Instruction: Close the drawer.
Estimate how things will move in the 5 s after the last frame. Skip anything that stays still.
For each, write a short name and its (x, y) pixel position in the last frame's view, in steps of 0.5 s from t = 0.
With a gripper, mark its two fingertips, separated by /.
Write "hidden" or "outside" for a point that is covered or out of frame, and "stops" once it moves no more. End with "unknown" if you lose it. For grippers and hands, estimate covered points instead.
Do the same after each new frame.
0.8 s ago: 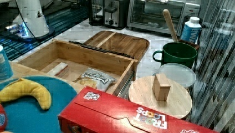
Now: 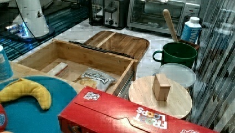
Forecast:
wooden drawer with black handle: (78, 71) (78, 71) (78, 71) (78, 71) (78, 71) (78, 71) (78, 71) (77, 71) (73, 75) (66, 82) (53, 94)
white chip bag: (92, 82) (92, 82) (92, 82) (92, 82) (92, 82) (92, 82) (92, 82) (91, 83) (88, 86) hidden hidden
small white and red box: (57, 71) (57, 71) (57, 71) (57, 71) (57, 71) (57, 71) (57, 71) (56, 72) (51, 75) hidden hidden
black robot gripper: outside outside outside outside outside (119, 41)/(120, 41) (113, 45)/(115, 45) (106, 50)/(108, 50) (99, 54)/(101, 54) (92, 59)/(94, 60) (81, 70)/(84, 71)

